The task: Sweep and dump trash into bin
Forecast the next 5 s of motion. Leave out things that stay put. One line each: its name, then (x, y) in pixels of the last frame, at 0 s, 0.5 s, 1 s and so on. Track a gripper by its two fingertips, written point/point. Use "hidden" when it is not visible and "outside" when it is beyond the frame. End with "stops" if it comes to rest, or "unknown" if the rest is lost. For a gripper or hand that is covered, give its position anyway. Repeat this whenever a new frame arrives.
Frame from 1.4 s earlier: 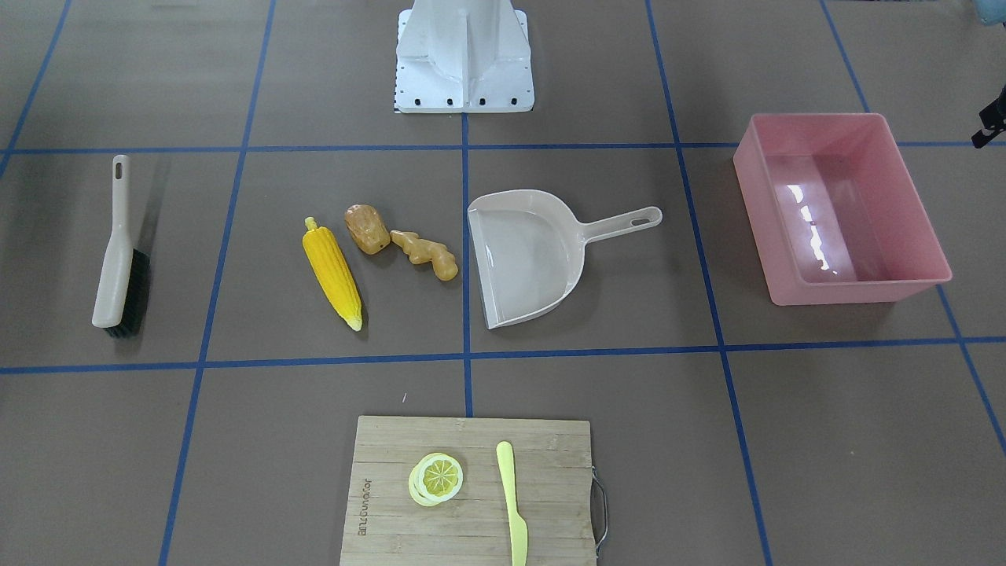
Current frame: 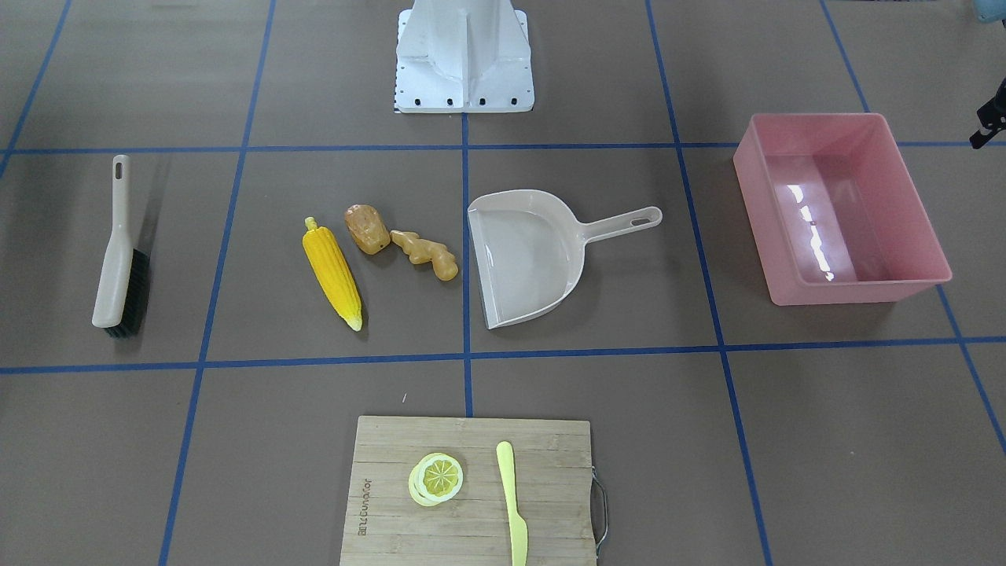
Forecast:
white brush with black bristles: (119, 263) (119, 263) (119, 263) (119, 263) (119, 263) (119, 263) (119, 262) (119, 261) (118, 260) (124, 257) (143, 250)
robot's left gripper: outside/(974, 142) outside/(945, 154) (867, 195)/(815, 160) (721, 196)/(687, 153) (676, 204)/(655, 159) (660, 214)/(640, 167) (664, 228)/(642, 181) (652, 253)/(632, 206) (645, 256)/(626, 210) stops
robot's right gripper: outside outside outside (47, 241)/outside (111, 218)/(51, 227) (142, 215)/(84, 222) (147, 205)/(90, 211) (152, 203)/(106, 206) (144, 204)/(119, 206) (137, 199)/(121, 200) (145, 190)/(129, 192)

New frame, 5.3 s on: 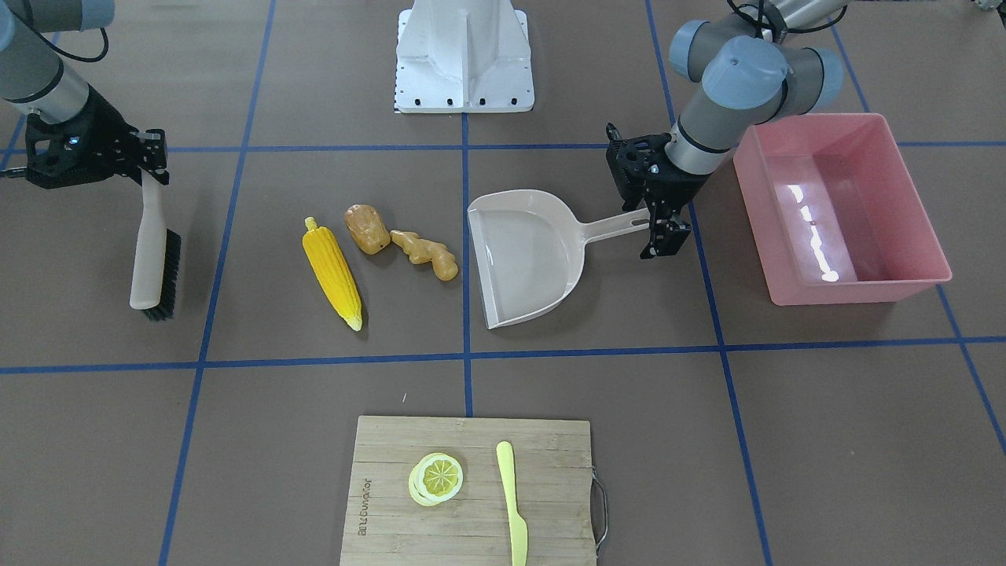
white brush with black bristles: (153, 247) (196, 254) (238, 261) (278, 260) (315, 256) (346, 241) (369, 230) (387, 220) (406, 218) (433, 225) (459, 231)
yellow corn cob: (333, 275) (333, 275) (334, 275) (338, 273) (347, 270) (374, 262) (399, 257) (416, 253) (434, 254) (460, 261) (486, 267)
brown potato: (366, 228) (366, 228) (366, 228) (366, 228) (372, 226) (396, 217) (417, 205) (433, 197) (441, 194) (445, 192) (450, 190)
tan ginger root: (426, 253) (426, 253) (426, 253) (426, 253) (428, 252) (435, 247) (444, 246) (452, 245) (469, 245) (495, 243) (521, 241)
robot's left gripper: (642, 258)/(625, 213) (642, 264)/(627, 219) (636, 266)/(621, 222) (633, 270)/(620, 227) (629, 279)/(617, 235) (626, 279)/(613, 235) (637, 270)/(624, 226) (641, 271)/(628, 227) (641, 271)/(628, 228) (647, 269)/(634, 226) (650, 267)/(637, 225)
robot's right gripper: (165, 183)/(149, 186) (212, 187)/(195, 189) (245, 195)/(228, 197) (281, 198)/(264, 200) (316, 197)/(300, 199) (345, 184)/(329, 186) (370, 175)/(354, 177) (387, 161)/(372, 163) (405, 158)/(390, 160) (433, 171)/(418, 173) (468, 177)/(453, 180)

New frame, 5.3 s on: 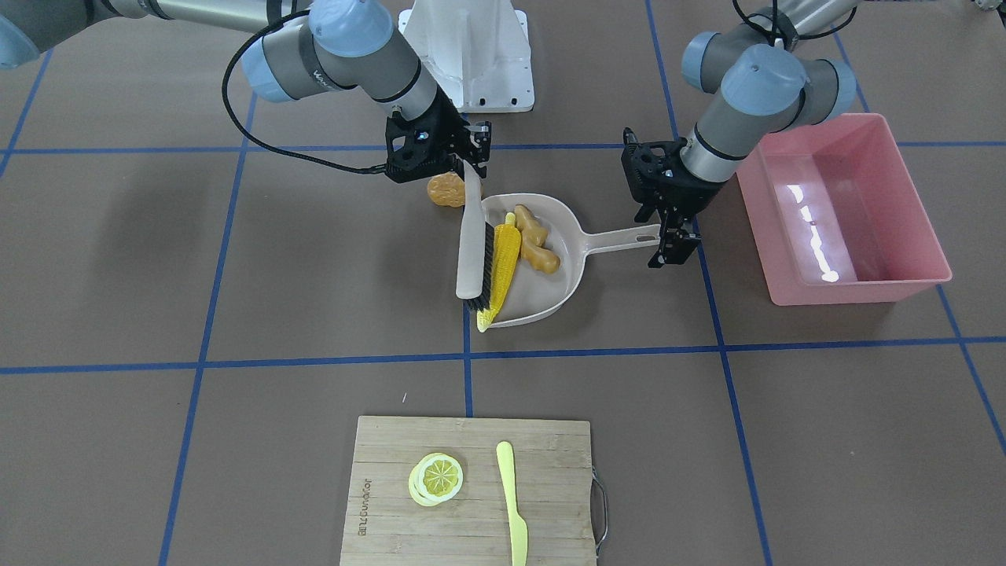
white brush with black bristles: (473, 234) (437, 233) (401, 232) (381, 206) (380, 174) (387, 154) (390, 142) (387, 149) (384, 155) (380, 151) (379, 147)
robot's left gripper: (650, 267)/(637, 225) (652, 268)/(638, 225) (652, 268)/(638, 225) (651, 267)/(637, 224) (650, 266)/(637, 224) (649, 267)/(636, 224) (648, 264)/(635, 223) (651, 266)/(639, 227) (648, 271)/(638, 232) (642, 288)/(632, 248) (638, 307)/(627, 266)
robot's right gripper: (485, 178)/(471, 181) (487, 185)/(473, 188) (422, 180)/(406, 180) (411, 144)/(397, 141) (429, 110)/(416, 106) (437, 87)/(424, 83) (427, 87)/(414, 84) (414, 94)/(400, 93) (406, 97)/(392, 96) (403, 97)/(388, 96) (400, 84)/(386, 83)

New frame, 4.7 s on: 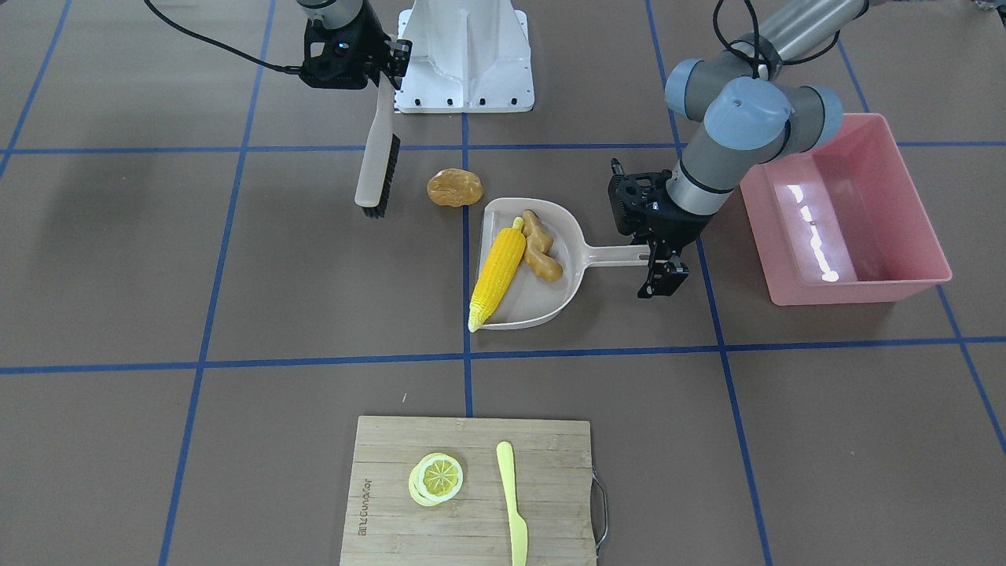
white brush with black bristles: (379, 149) (379, 145) (380, 140) (383, 133) (386, 128) (393, 130) (408, 140) (418, 161) (425, 193) (426, 187) (423, 158)
robot's left gripper: (641, 297)/(630, 257) (634, 316)/(623, 275) (635, 319)/(624, 278) (643, 306)/(632, 265) (649, 298)/(639, 258) stops
robot's right gripper: (401, 90)/(386, 89) (400, 83)/(385, 82) (401, 79)/(387, 78) (406, 72)/(391, 71) (410, 67)/(396, 66) (415, 70)/(400, 69) (431, 81)/(417, 80) (444, 98)/(430, 97) (448, 129)/(435, 128) (459, 151)/(445, 150) (454, 103)/(440, 101)

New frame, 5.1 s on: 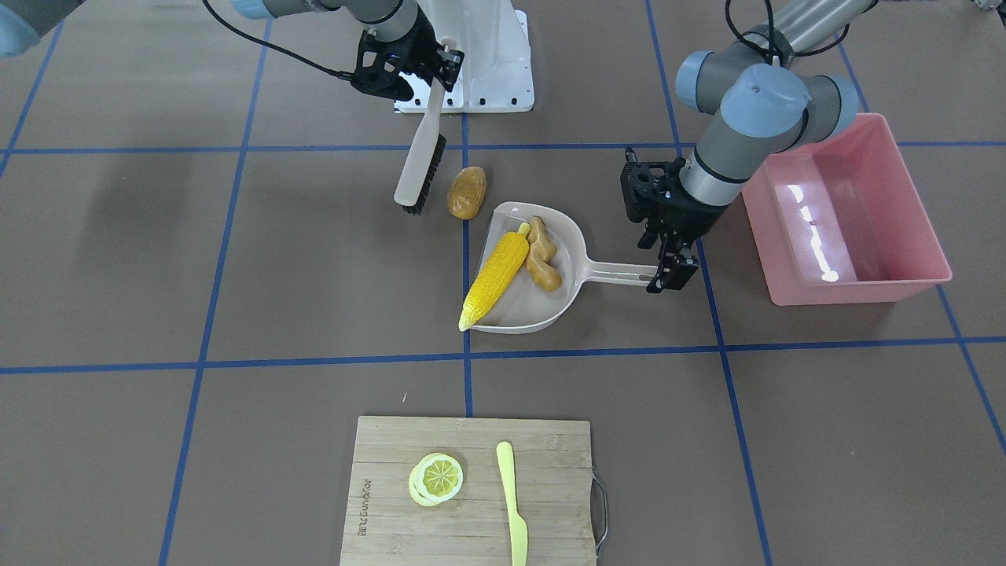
white brush with black bristles: (423, 151) (438, 159) (453, 167) (468, 198) (482, 233) (467, 233) (451, 232) (414, 230) (317, 229) (236, 246) (156, 263)
yellow corn cob: (495, 277) (495, 277) (495, 277) (501, 281) (507, 286) (510, 288) stops
brown potato: (467, 193) (472, 196) (477, 198) (497, 214) (519, 233) stops
tan ginger root: (541, 255) (541, 255) (541, 255) (549, 261) (559, 268) stops
robot's right gripper: (453, 91)/(439, 89) (461, 80)/(448, 78) (485, 115)/(472, 113) (499, 143)/(485, 140) (515, 179)/(501, 176) (521, 196)/(506, 193) (505, 195)/(489, 192) (454, 161)/(438, 158) (344, 154)/(327, 153) (229, 165)/(210, 167) (152, 175)/(132, 178)

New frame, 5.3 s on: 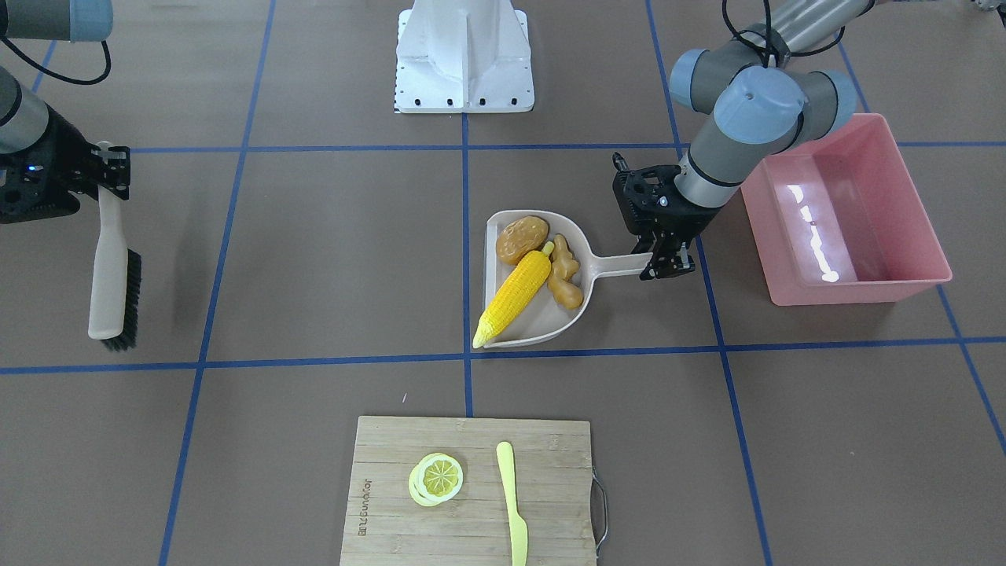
white brush with black bristles: (113, 272) (103, 278) (92, 285) (88, 288) (100, 285) (111, 283) (116, 283) (126, 281) (146, 275) stops
yellow corn cob: (514, 296) (515, 304) (516, 313) (517, 319) stops
brown potato: (522, 241) (516, 250) (510, 259) stops
robot's left gripper: (643, 280)/(635, 258) (641, 277)/(634, 259) (638, 274)/(632, 256) (638, 272)/(631, 254) (636, 268)/(628, 250) (636, 265)/(628, 247) (637, 264)/(630, 247) (639, 266)/(631, 247) (643, 268)/(632, 242) stops
robot's right gripper: (128, 194)/(108, 197) (112, 223)/(94, 224) (108, 231)/(89, 230) (118, 217)/(101, 216) (128, 215)/(111, 215) (133, 213)/(117, 213) (137, 212)/(121, 212) (145, 212)/(114, 212) (153, 210)/(97, 210) stops

